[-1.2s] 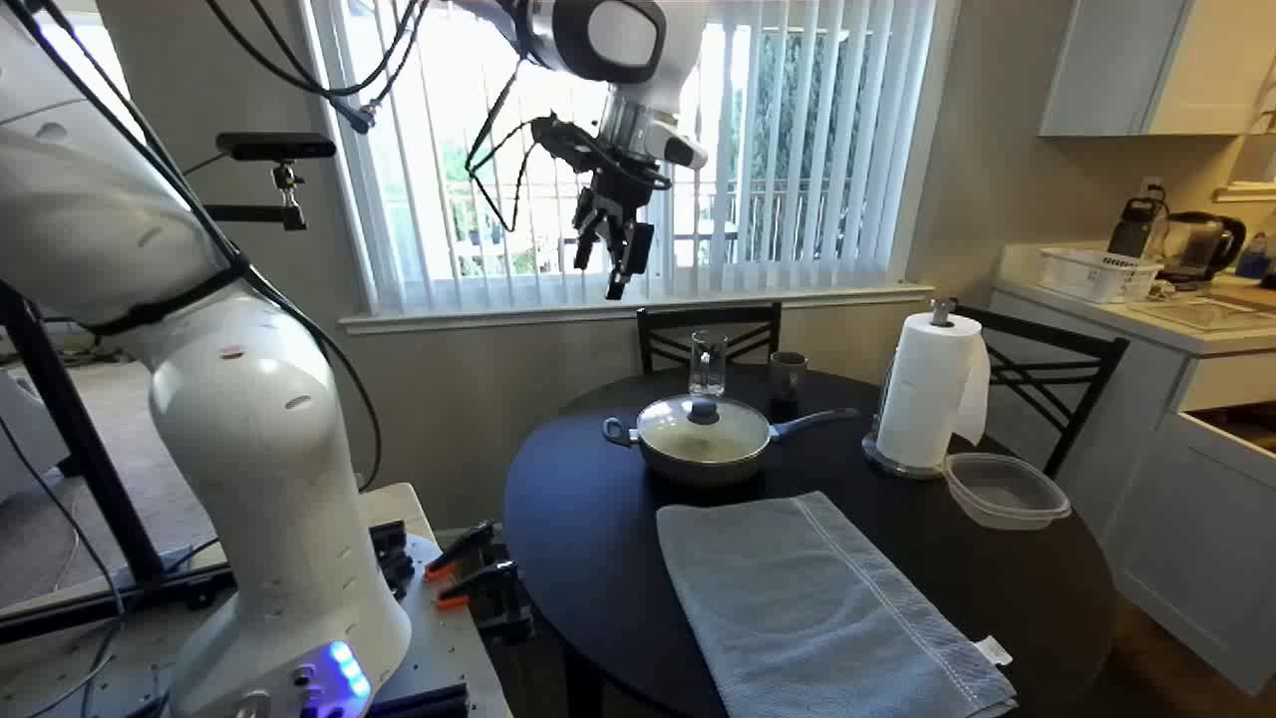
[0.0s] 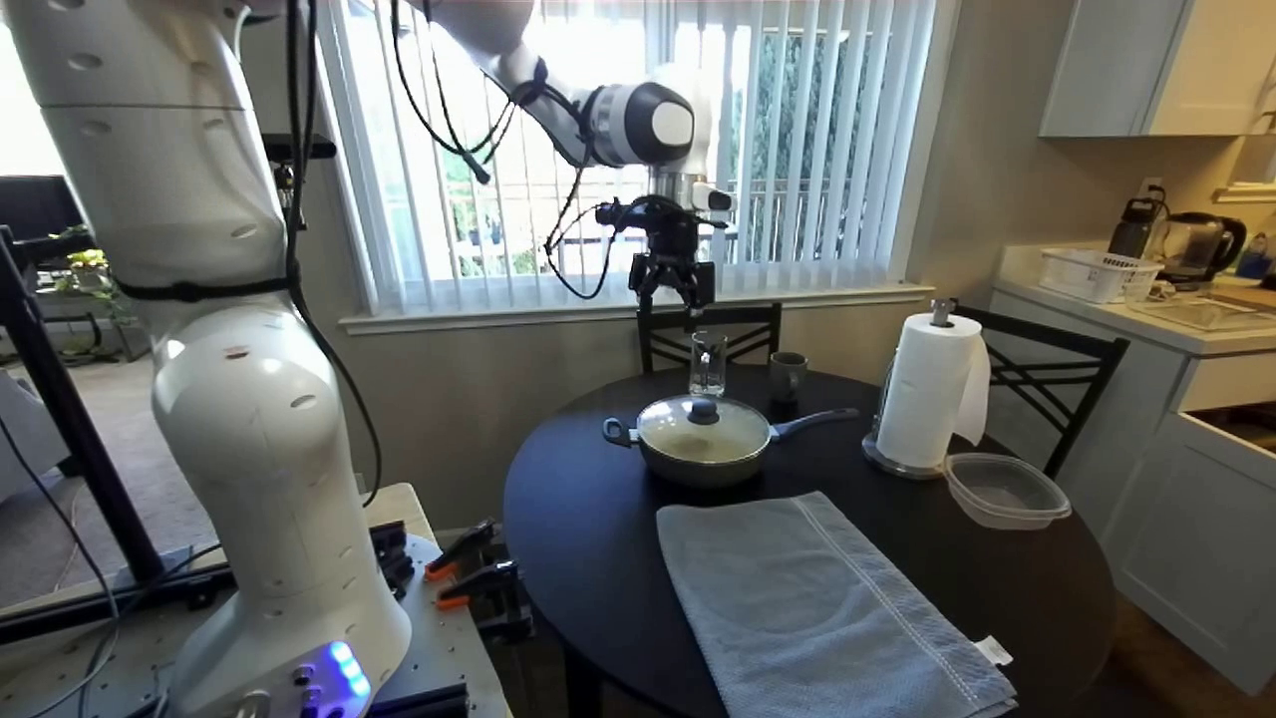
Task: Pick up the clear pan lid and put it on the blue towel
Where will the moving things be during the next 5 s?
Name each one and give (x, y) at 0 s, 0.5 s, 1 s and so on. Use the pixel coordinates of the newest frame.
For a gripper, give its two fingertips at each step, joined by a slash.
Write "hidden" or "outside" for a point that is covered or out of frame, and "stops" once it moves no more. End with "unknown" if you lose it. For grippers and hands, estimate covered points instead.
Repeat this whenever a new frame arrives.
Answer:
gripper: (688, 332)/(648, 321) (696, 343)/(654, 341) (714, 333)/(672, 334) (715, 335)/(673, 336) (728, 388)/(689, 378) (732, 398)/(695, 385) (717, 422)/(681, 407) (718, 418)/(681, 404) (722, 420)/(686, 405) (719, 419)/(694, 410) (718, 415)/(696, 406)

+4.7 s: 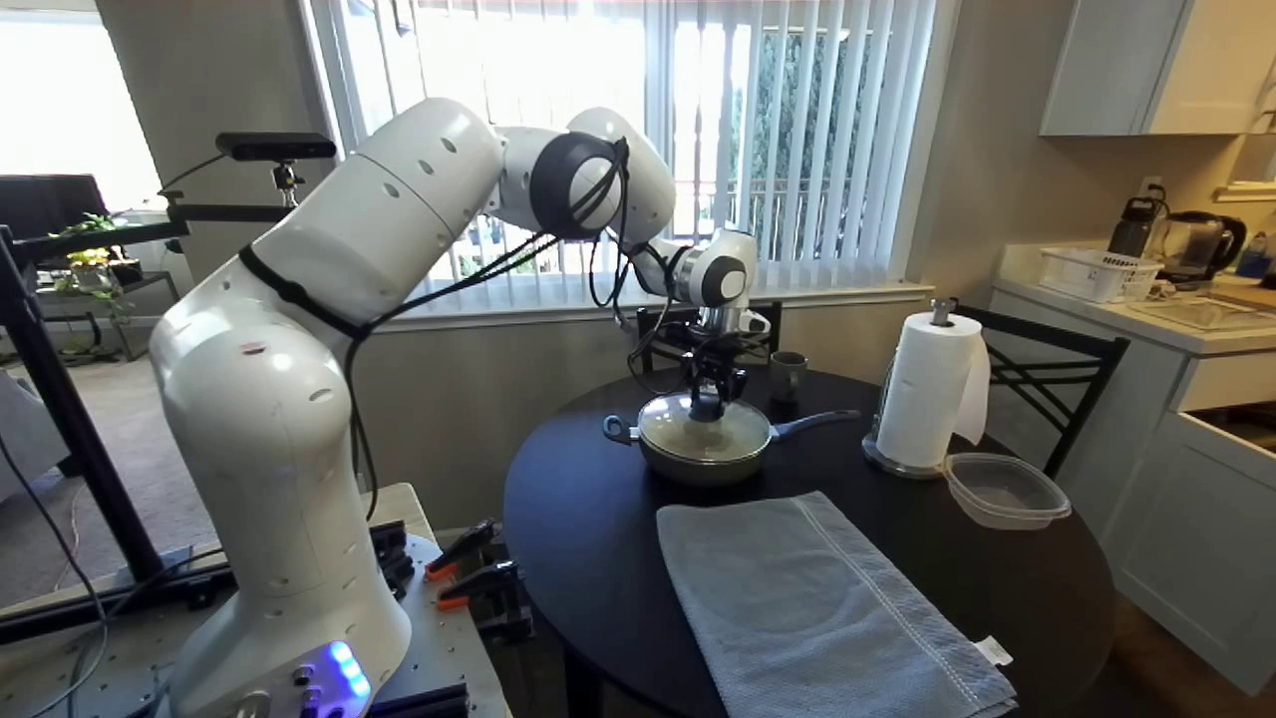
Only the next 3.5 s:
clear glass pan lid: (706, 427) (708, 419) (710, 411) (738, 412) (772, 461) (760, 529) (742, 566) (742, 566)
gripper: (719, 417)/(696, 408) (718, 414)/(697, 405) (723, 399)/(702, 391) (750, 399)/(729, 390) (785, 448)/(764, 434) (772, 515)/(756, 493) (764, 530)/(744, 499) (769, 506)/(745, 472)

